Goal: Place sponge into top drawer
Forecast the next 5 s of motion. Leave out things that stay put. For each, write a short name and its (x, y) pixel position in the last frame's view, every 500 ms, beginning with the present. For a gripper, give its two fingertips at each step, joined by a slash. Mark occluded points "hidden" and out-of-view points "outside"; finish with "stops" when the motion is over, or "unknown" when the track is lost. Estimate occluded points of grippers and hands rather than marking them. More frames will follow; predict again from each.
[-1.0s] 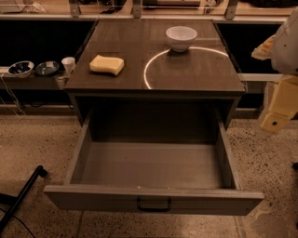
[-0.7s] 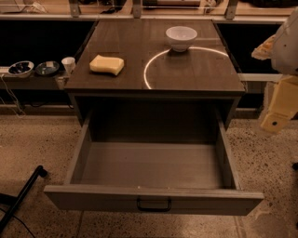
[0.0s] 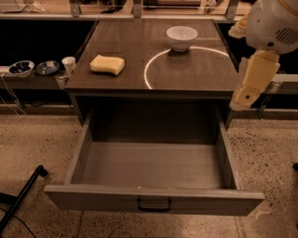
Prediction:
robot gripper: (237, 108)/(230, 33) (186, 83)/(187, 16) (160, 74)/(167, 14) (143, 68)/(152, 17) (113, 62)/(126, 22) (112, 64)/(125, 25) (109, 67)/(123, 31) (107, 68)/(122, 35) (104, 73)/(118, 42) (105, 75)/(112, 56) (106, 75)/(112, 58)

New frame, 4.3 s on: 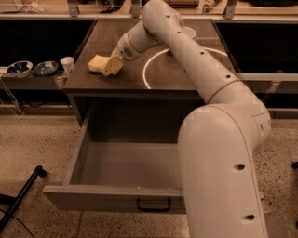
yellow sponge: (106, 65) (106, 65) (106, 66) (109, 58) (105, 36) (103, 40) (111, 74) (123, 123) (135, 142) (147, 146) (158, 149)
robot gripper: (104, 74)/(113, 55) (106, 75)/(112, 57) (107, 75)/(111, 60) (111, 68)/(113, 52) (108, 51)/(112, 26) (105, 56)/(110, 30) (114, 89)/(116, 63) (128, 136)/(126, 110) (140, 154)/(138, 130) (151, 157)/(150, 136) (161, 159)/(162, 140)

